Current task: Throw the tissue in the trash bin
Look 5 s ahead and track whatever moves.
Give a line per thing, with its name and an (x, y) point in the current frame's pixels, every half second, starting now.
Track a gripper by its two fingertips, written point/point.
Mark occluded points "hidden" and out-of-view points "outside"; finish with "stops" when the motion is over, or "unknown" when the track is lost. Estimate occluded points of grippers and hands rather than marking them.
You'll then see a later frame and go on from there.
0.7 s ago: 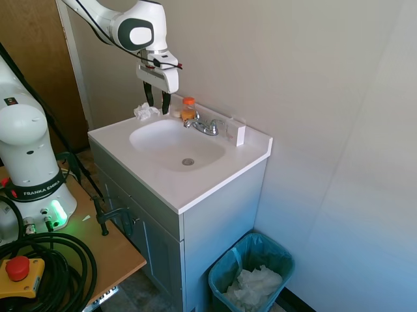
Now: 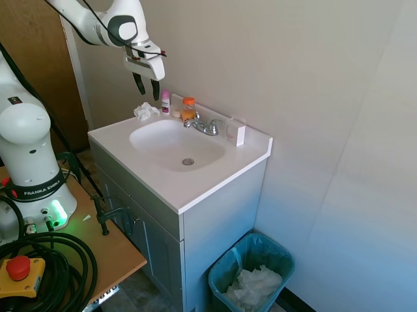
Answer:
crumpled white tissue: (146, 112) (146, 112) (147, 112) (149, 112) (151, 114) (166, 113) (186, 111) (214, 127) (246, 164) (257, 202) (256, 236)
robot gripper with black fingers: (143, 94)/(156, 101) (139, 104)/(151, 108) (140, 109)/(151, 115) (143, 111)/(151, 116) (146, 113)/(151, 116) (163, 111)/(166, 113) (185, 107)/(188, 108) (211, 122)/(214, 124) (242, 158)/(245, 160) (256, 195)/(259, 197) (259, 220)/(262, 224)

